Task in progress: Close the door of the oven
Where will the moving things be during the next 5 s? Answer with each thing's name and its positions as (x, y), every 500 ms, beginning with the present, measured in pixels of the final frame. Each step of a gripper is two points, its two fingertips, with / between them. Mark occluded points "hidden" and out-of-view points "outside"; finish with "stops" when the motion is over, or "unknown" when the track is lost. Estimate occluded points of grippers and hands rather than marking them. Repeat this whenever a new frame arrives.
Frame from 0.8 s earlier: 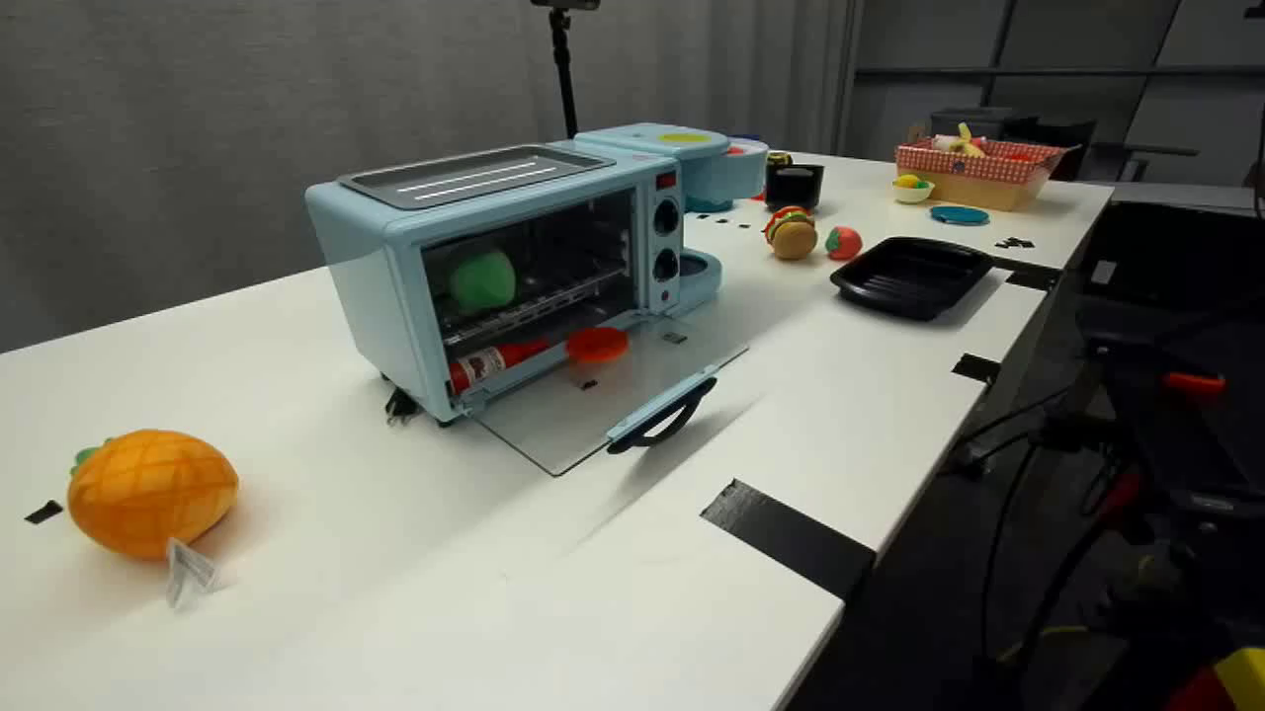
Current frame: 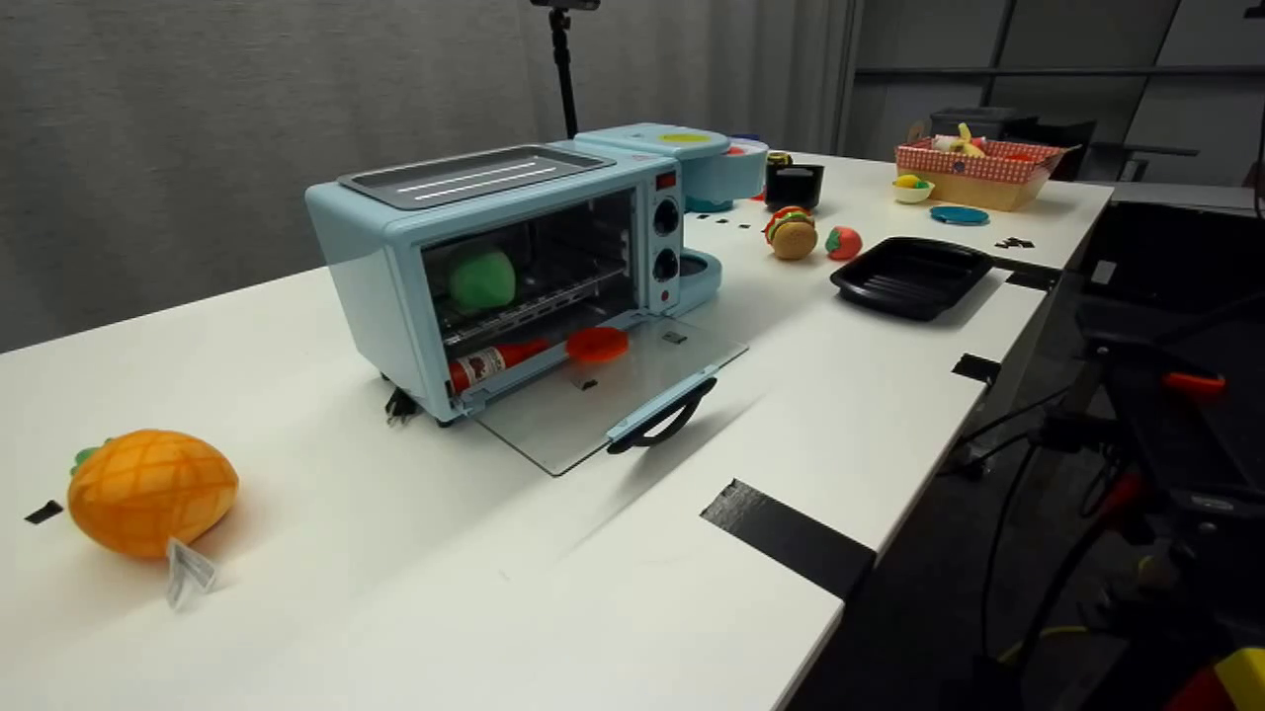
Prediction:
gripper: outside outside outside outside (957, 44)/(945, 56) (914, 144)/(883, 168) (881, 241)/(848, 278) (866, 276)/(833, 318) (865, 284)/(832, 326) (832, 343)/(792, 386) (790, 397)/(745, 441)

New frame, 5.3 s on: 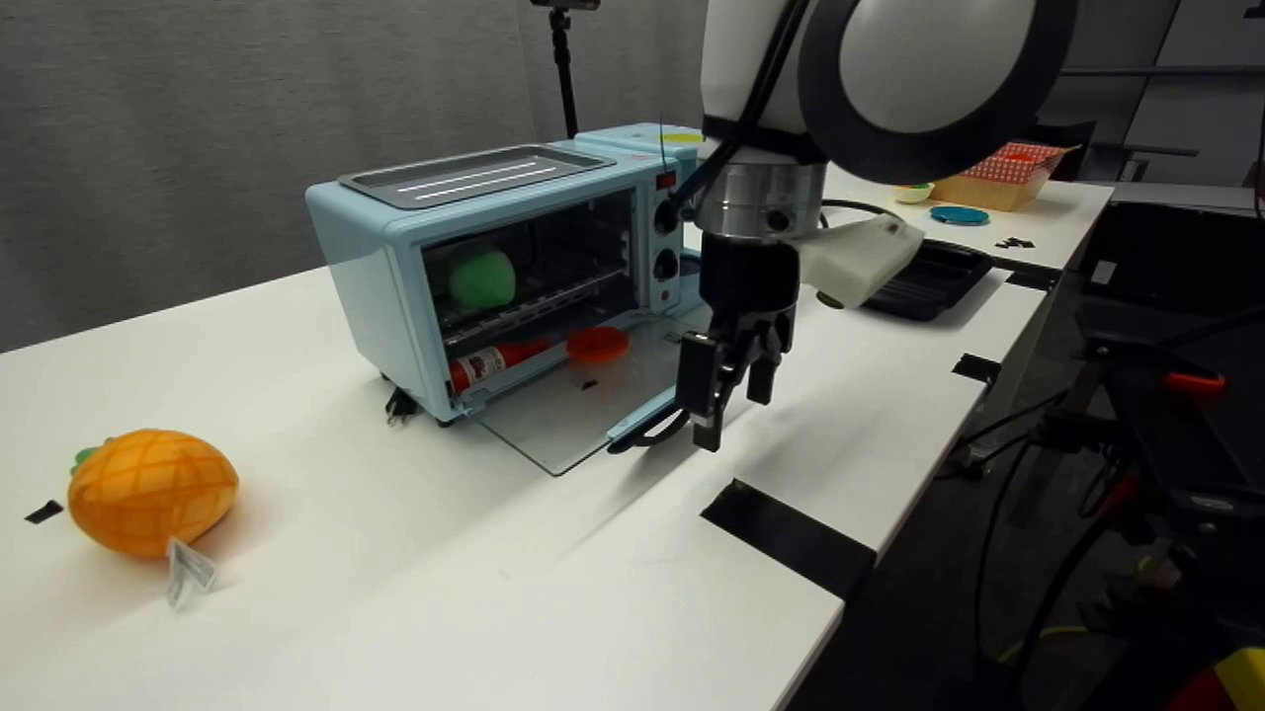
glass oven door with black handle: (609, 389) (609, 389) (605, 382) (580, 349) (551, 312) (528, 282) stops
gripper: (758, 404)/(711, 447) (735, 399)/(686, 441) (733, 391)/(682, 435) (719, 357)/(669, 405) (692, 296)/(638, 342) (660, 230)/(600, 266) (645, 197)/(581, 230) (630, 165)/(559, 194) (612, 122)/(536, 148) (606, 90)/(525, 113) (607, 91)/(526, 114)

